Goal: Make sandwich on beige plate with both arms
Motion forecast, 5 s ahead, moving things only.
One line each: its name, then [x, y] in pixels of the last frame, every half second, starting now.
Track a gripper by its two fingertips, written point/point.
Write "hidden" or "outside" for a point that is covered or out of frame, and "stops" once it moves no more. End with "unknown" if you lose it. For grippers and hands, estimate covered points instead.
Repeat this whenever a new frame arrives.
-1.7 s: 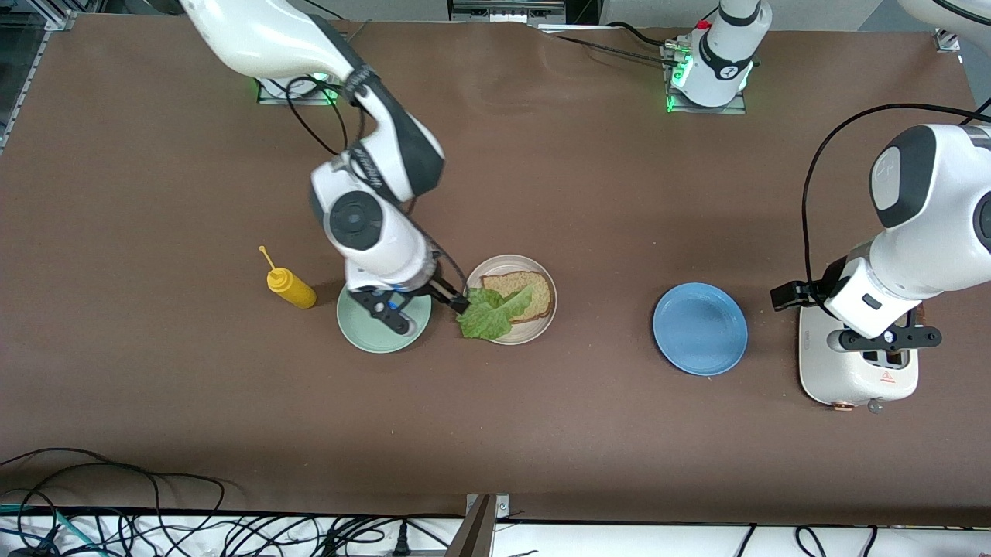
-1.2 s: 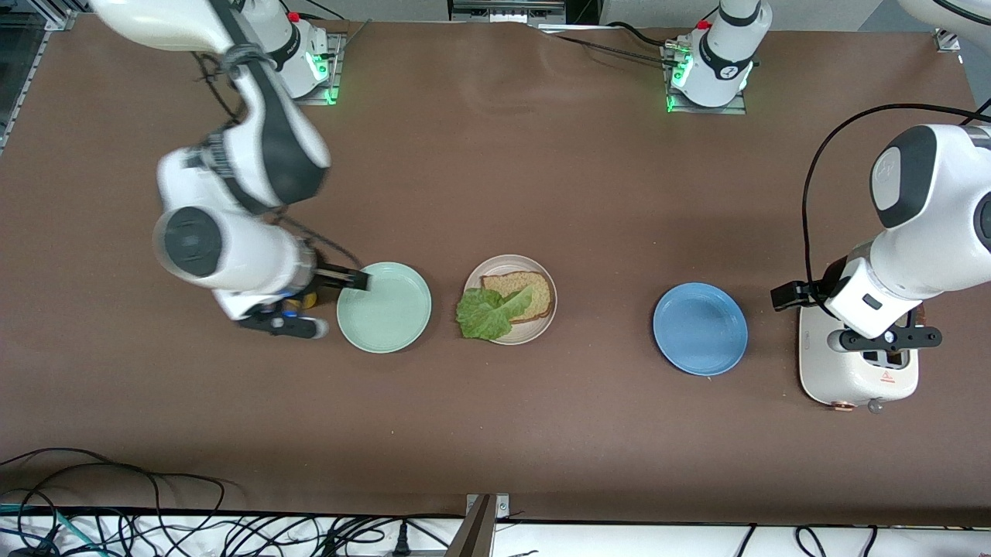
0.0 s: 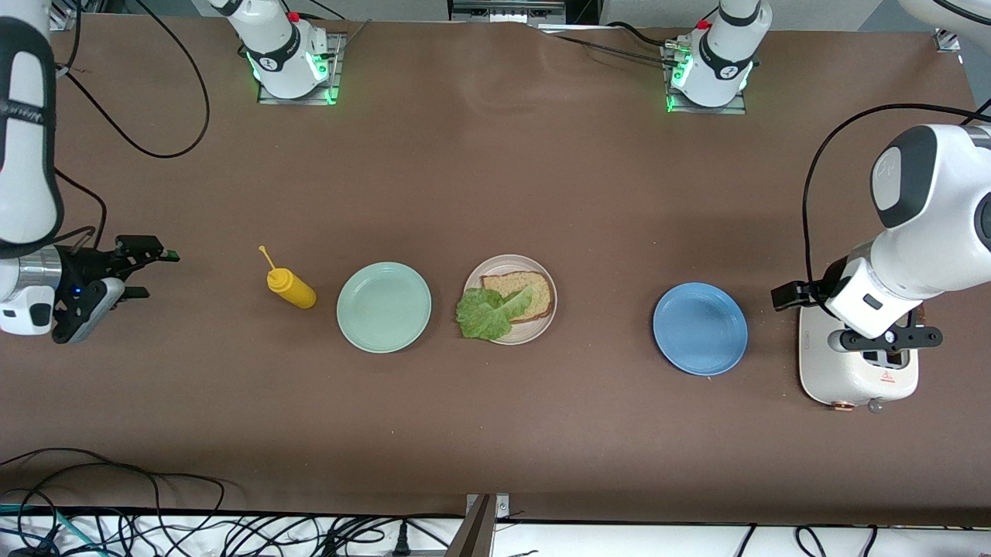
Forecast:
yellow mustard bottle: [290, 286] [290, 286] [290, 286] [290, 286] [290, 286] [290, 286] [290, 287] [294, 293] [306, 309] [344, 323] [391, 316]
robot's right gripper: [147, 290]/[175, 257] [194, 306]/[202, 264] [240, 316]/[242, 274] [259, 311]/[254, 269] [282, 312]/[275, 271] [290, 312]/[283, 271] [304, 301]/[298, 274] [304, 291]/[303, 287] [315, 311]/[315, 309] [348, 320]/[348, 318] [385, 311]/[386, 309]

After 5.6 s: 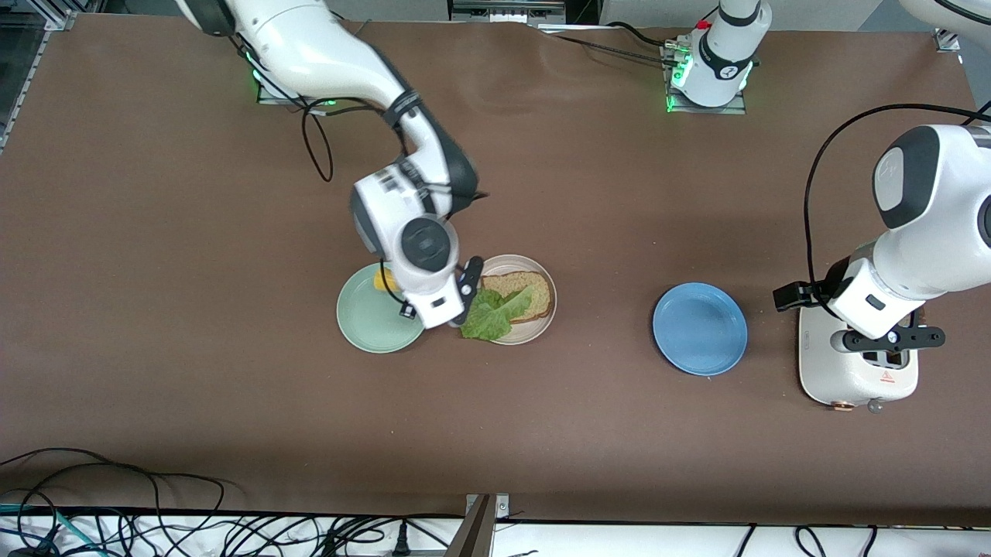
yellow mustard bottle: [398, 285] [421, 277] [416, 273] [390, 272] [344, 285] [297, 299] [252, 300] [263, 297] [255, 291] [247, 290] [256, 292]
robot's right gripper: [415, 293]/[415, 292] [428, 285]/[428, 283] [419, 281]/[420, 280] [401, 282]/[401, 281] [362, 285]/[363, 283] [298, 299]/[299, 297] [257, 297]/[258, 295] [274, 297]/[274, 295] [268, 289]/[268, 287] [261, 288]/[261, 286] [273, 290]/[272, 288]

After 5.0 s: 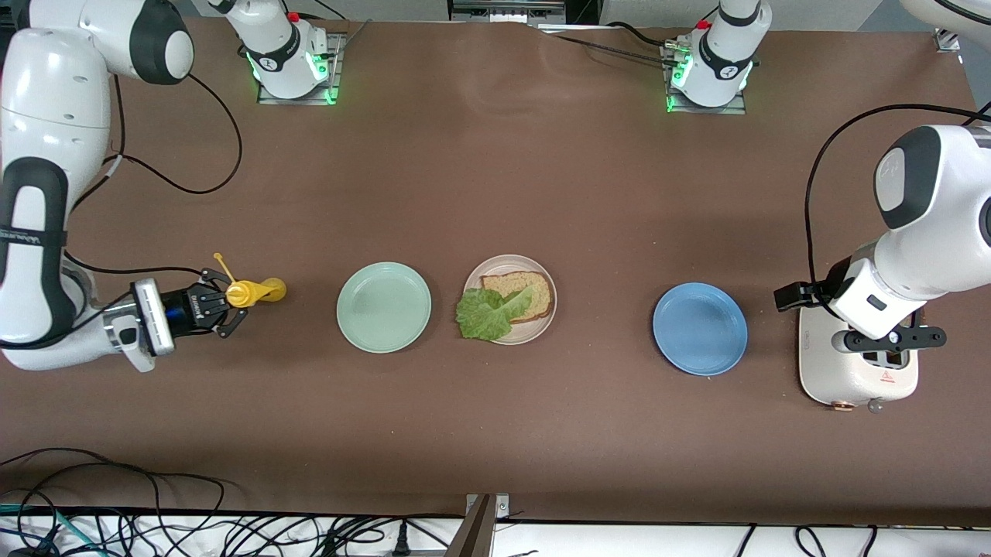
yellow mustard bottle: [254, 292] [275, 296] [291, 303] [296, 297] stops
robot's left gripper: [780, 305]/[834, 302] [780, 305]/[834, 302] [780, 305]/[834, 302] [781, 305]/[834, 302] [781, 305]/[835, 302] [781, 305]/[835, 302] [782, 305]/[836, 302] [799, 305]/[854, 303] [844, 302]/[900, 307] [898, 298]/[954, 310] [897, 318]/[950, 330]
robot's right gripper: [270, 290]/[270, 288] [287, 295]/[286, 293] [305, 302]/[304, 300] [309, 304]/[306, 292] [293, 314]/[281, 276] [241, 300]/[228, 260] [202, 297]/[191, 251] [203, 279]/[197, 232] [166, 260]/[185, 213] [125, 253]/[169, 216] [95, 215]/[154, 204]

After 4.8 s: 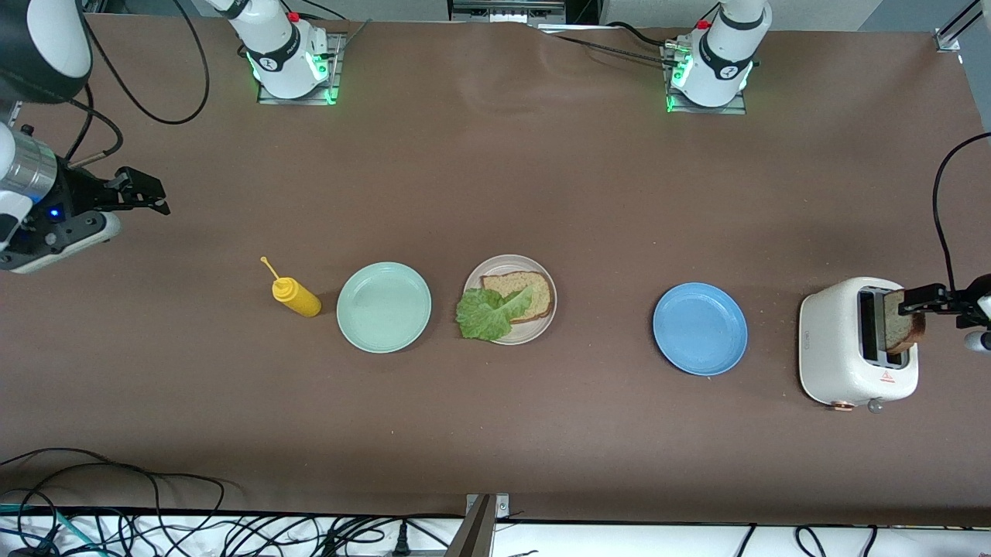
toasted bread slice: [901, 322] [901, 322] [904, 322] [911, 325] [908, 324] [843, 313] [751, 300] [637, 283] [568, 283] [523, 289] [504, 294]
robot's left gripper: [902, 310]/[956, 322] [893, 323]/[940, 333] [906, 329]/[914, 330] [915, 330]/[922, 331] [925, 326]/[930, 327] [896, 319]/[902, 319] [765, 301]/[769, 301] [649, 287]/[652, 287] [583, 288]/[585, 288] [532, 293]/[534, 291] [518, 299]/[520, 297]
robot's right gripper: [108, 234]/[163, 210] [76, 186]/[135, 185] [66, 200]/[126, 201] [67, 187]/[128, 187] stops

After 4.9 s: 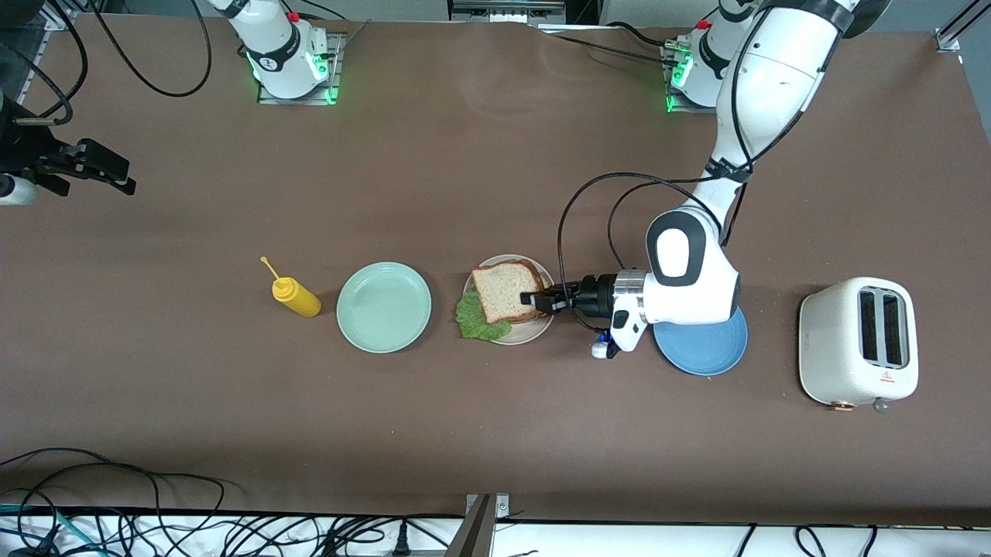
toasted bread slice: [506, 291] [499, 300] [503, 304] [510, 307] [519, 308] stops
robot's left gripper: [520, 297]/[523, 296] [511, 305]/[513, 304] [512, 308]/[514, 307] [522, 317]/[537, 313] [533, 322]/[556, 316] [556, 330]/[582, 326] [600, 323]/[634, 322] [679, 312]/[723, 315] [734, 298]/[785, 303] [779, 270]/[836, 273] [808, 241]/[867, 241]

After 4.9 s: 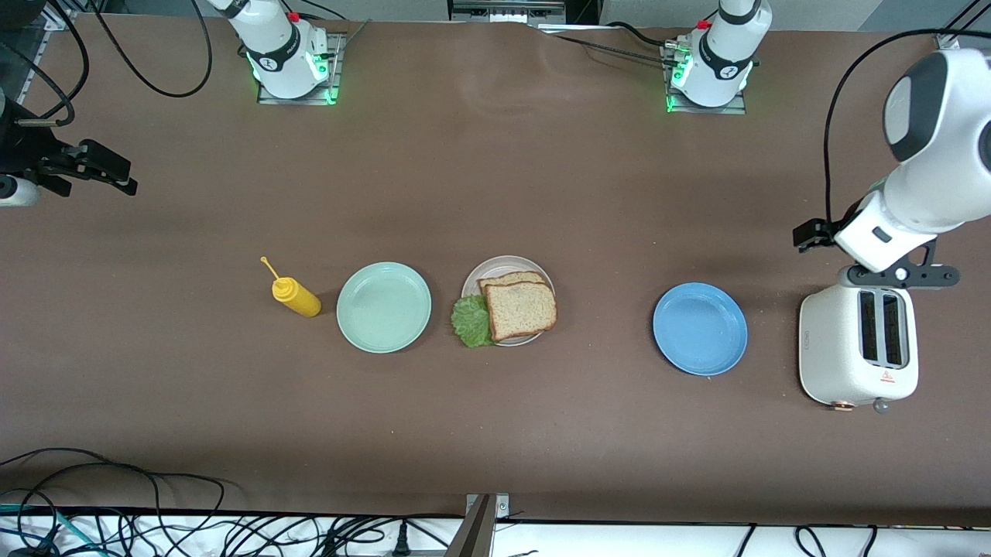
robot's left gripper: [802, 246]/[861, 247] [818, 225]/[878, 224] [820, 194]/[882, 195] [815, 183]/[878, 185] [822, 184]/[885, 186] [835, 186]/[898, 187] [831, 187]/[894, 189] [825, 195]/[885, 197] [823, 204]/[883, 205] [819, 209]/[878, 211] [819, 213]/[878, 214]

